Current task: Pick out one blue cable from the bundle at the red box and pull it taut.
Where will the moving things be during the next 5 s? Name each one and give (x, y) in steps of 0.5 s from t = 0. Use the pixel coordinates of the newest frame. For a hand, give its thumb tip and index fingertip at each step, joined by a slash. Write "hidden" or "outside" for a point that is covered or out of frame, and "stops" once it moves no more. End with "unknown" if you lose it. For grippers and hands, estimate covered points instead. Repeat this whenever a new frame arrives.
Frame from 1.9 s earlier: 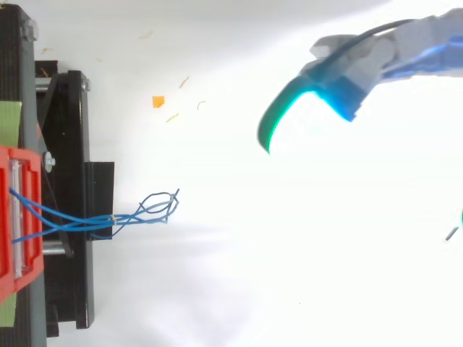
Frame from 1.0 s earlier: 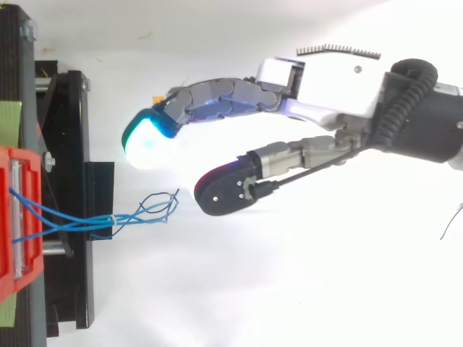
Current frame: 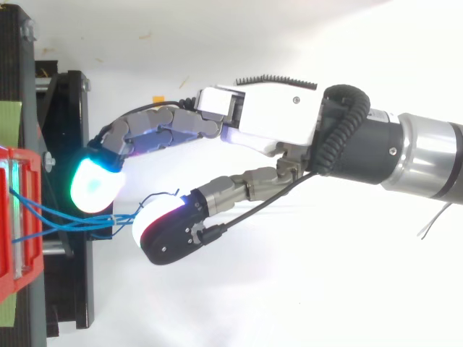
blue cable: (106, 218) (106, 218) (106, 218) (106, 218) (106, 220) (106, 228) (106, 236) (106, 244) (107, 247) (107, 244) (110, 218)
blue cable: (109, 223) (109, 223) (109, 223) (109, 223) (108, 224) (108, 232) (107, 240) (107, 248) (109, 253) (109, 250) (111, 222)
blue cable: (111, 220) (111, 220) (111, 220) (111, 220) (111, 222) (111, 231) (112, 239) (112, 246) (112, 248) (112, 246) (112, 219)
five-fingered robot hand: (141, 244)/(85, 209) (138, 254)/(89, 227) (136, 260)/(94, 241) (137, 251)/(99, 236) (137, 246)/(104, 234) (136, 252)/(104, 243) (134, 259)/(105, 251) (133, 266)/(106, 259) (134, 275)/(109, 262) (134, 270)/(110, 262) (133, 240)/(111, 239)

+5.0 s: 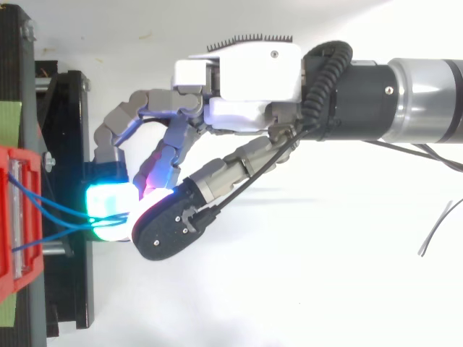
blue cable: (110, 218) (110, 207) (111, 206) (112, 209) (113, 210) (114, 209) (114, 212) (114, 210) (114, 214) stops
blue cable: (111, 222) (111, 211) (112, 211) (113, 215) (114, 216) (114, 215) (114, 219) (114, 219) (114, 222) stops
blue cable: (112, 219) (111, 209) (111, 208) (111, 212) (112, 213) (112, 213) (112, 217) (112, 216) (112, 220) stops
five-fingered robot hand: (133, 240)/(111, 239) (128, 227)/(111, 228) (125, 225)/(110, 227) (122, 224)/(110, 231) (117, 212)/(114, 231) (133, 230)/(115, 232) (136, 245)/(122, 236) (143, 259)/(130, 235) (140, 250)/(127, 239) (133, 243)/(126, 241) (133, 244)/(127, 241)

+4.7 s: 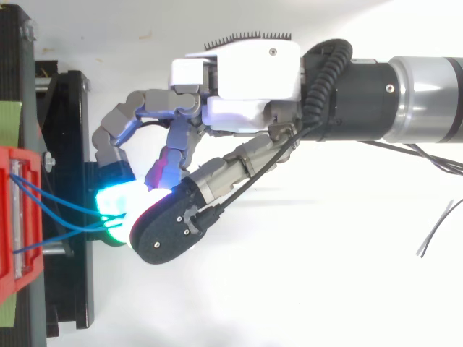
blue cable: (114, 224) (114, 225) (114, 227) (114, 228) (114, 230) (114, 226) (115, 223) (115, 220) (116, 221) (116, 228) (116, 240)
blue cable: (112, 221) (112, 220) (112, 220) (112, 219) (112, 222) (112, 223) (112, 224) (112, 224) (112, 225) (113, 229) (114, 237)
five-fingered robot hand: (131, 241)/(127, 241) (134, 246)/(128, 240) (137, 250)/(129, 240) (141, 255)/(130, 240) (147, 262)/(129, 242) (145, 259)/(123, 242) (137, 247)/(121, 242) (127, 233)/(120, 242) (123, 228)/(121, 242) (128, 238)/(125, 242) (139, 251)/(127, 244)

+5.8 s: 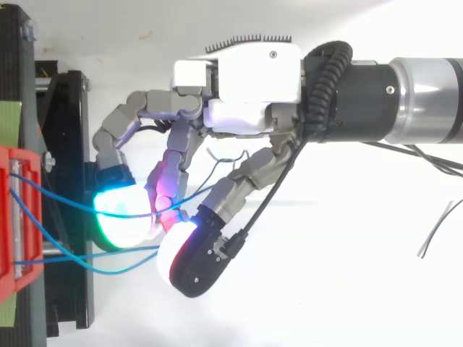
blue cable: (119, 216) (118, 214) (118, 211) (117, 211) (117, 212) (117, 212) (117, 210) (117, 209) stops
blue cable: (118, 272) (118, 256) (118, 240) (118, 231) (118, 232) (118, 234) (118, 233) (118, 232) (118, 241) (118, 233) (118, 221)
five-fingered robot hand: (166, 278)/(128, 244) (159, 273)/(122, 243) (153, 267)/(116, 243) (146, 257)/(110, 243) (139, 253)/(108, 245) (136, 251)/(107, 245) (135, 247)/(106, 244) (134, 243)/(104, 244) (143, 257)/(109, 244) (143, 254)/(109, 241) (142, 247)/(107, 238)

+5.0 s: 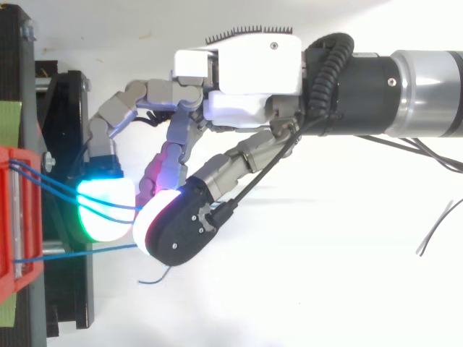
blue cable: (117, 206) (117, 206) (117, 205) (117, 207) (117, 208) (117, 208) (120, 204) (122, 200) (122, 200) stops
blue cable: (118, 221) (118, 223) (118, 223) (118, 224) (118, 224) (118, 226) (119, 236) (119, 243) (119, 239) (119, 231) (119, 226)
five-fingered robot hand: (142, 247)/(107, 238) (151, 257)/(107, 238) (131, 213)/(111, 237) (136, 231)/(111, 237) (138, 238)/(111, 237) (141, 245)/(110, 237) (149, 254)/(124, 235) (152, 256)/(131, 235) (148, 253)/(119, 238) (146, 248)/(115, 237) (138, 229)/(114, 234)

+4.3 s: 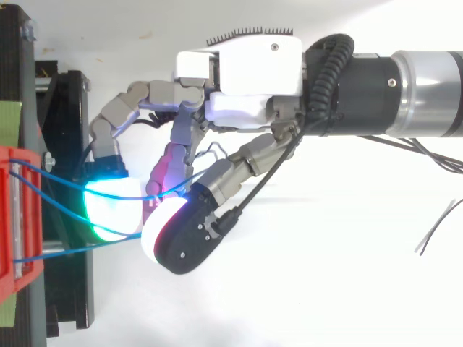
blue cable: (122, 198) (121, 197) (120, 196) (120, 196) (121, 195) (124, 183) (127, 165) (127, 150) (127, 140) (129, 176) (129, 180)
blue cable: (119, 233) (119, 228) (119, 223) (119, 220) (120, 219) (128, 212) (127, 219) (116, 240) (106, 260) (98, 278) (98, 277)
blue cable: (116, 241) (116, 241) (116, 241) (116, 241) (116, 241) (116, 237) (113, 223) (110, 209) stops
five-fingered robot hand: (150, 255)/(116, 238) (141, 237)/(115, 235) (133, 218)/(114, 233) (130, 215)/(114, 232) (132, 219)/(118, 232) (172, 216)/(161, 222) (197, 199)/(188, 202) (193, 178)/(183, 182) (181, 169)/(165, 173) (205, 200)/(194, 202) (202, 211)/(188, 209)

